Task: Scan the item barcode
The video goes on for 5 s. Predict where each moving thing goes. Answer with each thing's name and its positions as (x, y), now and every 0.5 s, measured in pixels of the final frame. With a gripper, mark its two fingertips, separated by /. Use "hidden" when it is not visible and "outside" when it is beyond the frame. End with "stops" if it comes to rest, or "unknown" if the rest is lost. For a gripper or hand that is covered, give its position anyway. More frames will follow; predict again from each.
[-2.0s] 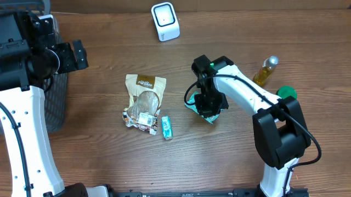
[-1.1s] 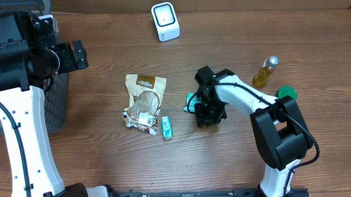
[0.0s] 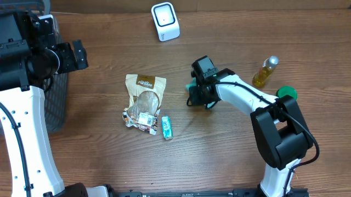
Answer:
teal snack packet: (202, 93) (204, 92) (205, 90) (203, 91) (199, 93) (196, 96) (197, 98) (198, 99) (202, 100) (205, 101) (205, 101)
robot's right gripper: (196, 100)/(197, 100) (197, 87)/(201, 86) (212, 96)/(216, 95) (212, 99)/(216, 98) (207, 102)/(218, 100) (198, 106)/(216, 102) (186, 82)/(207, 78) (186, 83)/(208, 82) (192, 91)/(215, 96) (202, 85)/(227, 91) (227, 85)/(230, 86)

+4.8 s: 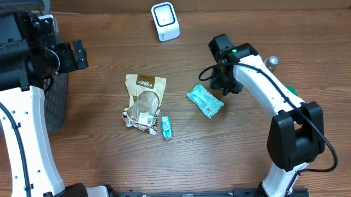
teal snack packet: (205, 101) (205, 101) (205, 101) (203, 103) (202, 103) (202, 102) (202, 102) (201, 100) (200, 95) (199, 91) (199, 91)
robot's right gripper: (220, 87)/(230, 89) (228, 83)/(230, 83) (224, 96)/(226, 97) (214, 109)/(218, 111) (207, 117)/(213, 118) (214, 99)/(225, 104) (211, 97)/(222, 102) (213, 99)/(214, 99) (213, 79)/(213, 79) (214, 85)/(214, 85) (214, 85)/(214, 85)

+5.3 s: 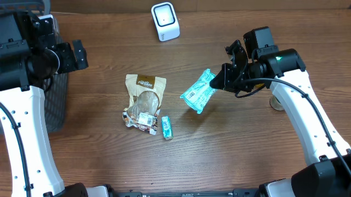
teal snack packet: (199, 91) (199, 90) (198, 89) (198, 88) (200, 76) (205, 46) hidden hidden hidden hidden (165, 8)
robot's right gripper: (214, 85)/(214, 85) (213, 84)/(214, 84) (213, 83)/(213, 83) (213, 82)/(213, 82) (213, 82)/(213, 82) (220, 61)/(221, 61) outside outside outside (168, 7)/(168, 7) (167, 4)/(167, 3)

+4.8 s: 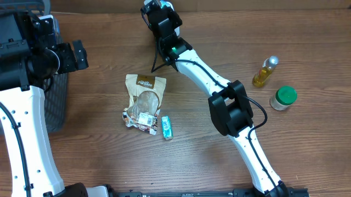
teal snack packet: (165, 8) hidden (167, 7) (166, 11) hidden hidden (204, 73) (212, 104) stops
robot's right gripper: (166, 10)/(166, 10) outside (173, 4)/(173, 4) (167, 19)/(167, 19) (169, 21)/(169, 21) (183, 7)/(183, 7) (209, 67)/(209, 67) (217, 96)/(217, 96) (212, 95)/(225, 94) (202, 86)/(227, 85) (188, 80)/(209, 80)

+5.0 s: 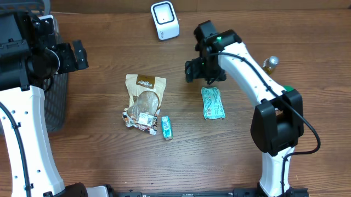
teal snack packet: (213, 103) (213, 103) (213, 103) (213, 103) (213, 103) (214, 104) (214, 105) (222, 106) (230, 107) (237, 107) (239, 107)
robot's right gripper: (188, 80)/(209, 80) (168, 85)/(193, 83) (177, 84)/(182, 83) (186, 86)/(190, 85) (195, 95)/(199, 95) (205, 95)/(210, 95) (204, 95)/(208, 96) (208, 106)/(209, 106) (227, 108)/(228, 108) (209, 91)/(218, 93) (193, 86)/(217, 94)

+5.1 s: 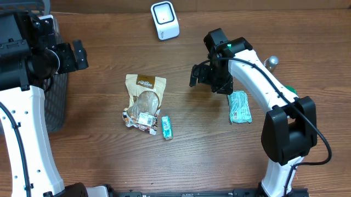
robot's right gripper: (192, 85)/(217, 92) (192, 84)/(216, 92) (192, 84)/(216, 92) (192, 84)/(216, 92) (192, 84)/(216, 92) (192, 79)/(212, 86) (189, 75)/(212, 80) (178, 84)/(203, 85) (163, 100)/(192, 98) (160, 123)/(182, 122) (162, 126)/(174, 126)

